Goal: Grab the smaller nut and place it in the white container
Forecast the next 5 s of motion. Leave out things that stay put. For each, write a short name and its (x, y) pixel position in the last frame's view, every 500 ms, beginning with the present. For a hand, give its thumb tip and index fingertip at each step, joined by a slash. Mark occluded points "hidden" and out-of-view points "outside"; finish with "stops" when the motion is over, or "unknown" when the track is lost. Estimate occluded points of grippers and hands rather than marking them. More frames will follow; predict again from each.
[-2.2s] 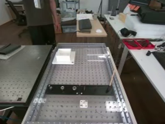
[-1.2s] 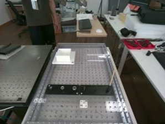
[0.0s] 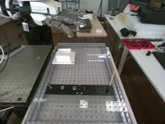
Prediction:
five-fingered robot hand: (72, 36)/(84, 26) (65, 54)/(76, 45) (61, 66)/(71, 57) (58, 74)/(68, 65) (57, 84)/(65, 75) (56, 92)/(64, 82) (58, 96)/(66, 88) (60, 97)/(67, 89) (61, 97)/(68, 89) (61, 97)/(68, 89) (62, 98)/(68, 89)
human hand, gloved on the left: outside outside (23, 9)/(27, 7) (22, 15)/(26, 12) (21, 21)/(24, 18) (21, 25)/(24, 22) (22, 28)/(26, 25) (23, 29)/(27, 26) (23, 30)/(28, 26) (23, 30)/(28, 26) (23, 31)/(29, 27)
human hand, bare on the right: outside outside (35, 12)/(36, 14) (27, 13)/(29, 15) (23, 12)/(24, 15) (21, 12)/(23, 14) (21, 12)/(22, 15) (21, 14)/(22, 16) stops

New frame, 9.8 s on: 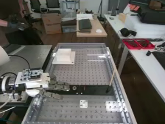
five-fingered robot hand: (62, 98)/(69, 90) (59, 100)/(67, 91) (58, 100)/(67, 92) (57, 100)/(66, 93) (57, 101)/(66, 93) (57, 101)/(66, 93) (59, 101)/(67, 93) (60, 100)/(68, 92) (63, 94)/(70, 85) (67, 74)/(74, 66) (75, 51)/(79, 47)
human hand, gloved on the left: (23, 30)/(28, 27) (23, 30)/(28, 26) (24, 30)/(28, 27) (24, 31)/(28, 27) (24, 31)/(28, 28) (24, 31)/(28, 28) (25, 31)/(28, 28) (25, 30)/(28, 27) (25, 26)/(30, 23) (28, 15)/(34, 12) (30, 10)/(36, 7)
human hand, bare on the right: (21, 15)/(23, 17) (22, 15)/(24, 17) (24, 15)/(26, 18) (25, 15)/(26, 18) (25, 15)/(26, 18) (24, 15)/(26, 18) (24, 15)/(26, 18) (24, 15)/(26, 18) (25, 15)/(27, 17) outside outside

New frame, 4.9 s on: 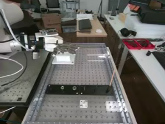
five-fingered robot hand: (74, 53)/(78, 48) (77, 45)/(80, 39) (77, 47)/(79, 42) (79, 51)/(81, 46) (78, 54)/(81, 49) (85, 38)/(90, 32) (91, 33)/(102, 24) (94, 35)/(105, 27) (95, 38)/(105, 29) (92, 38)/(103, 29) (89, 37)/(100, 28)

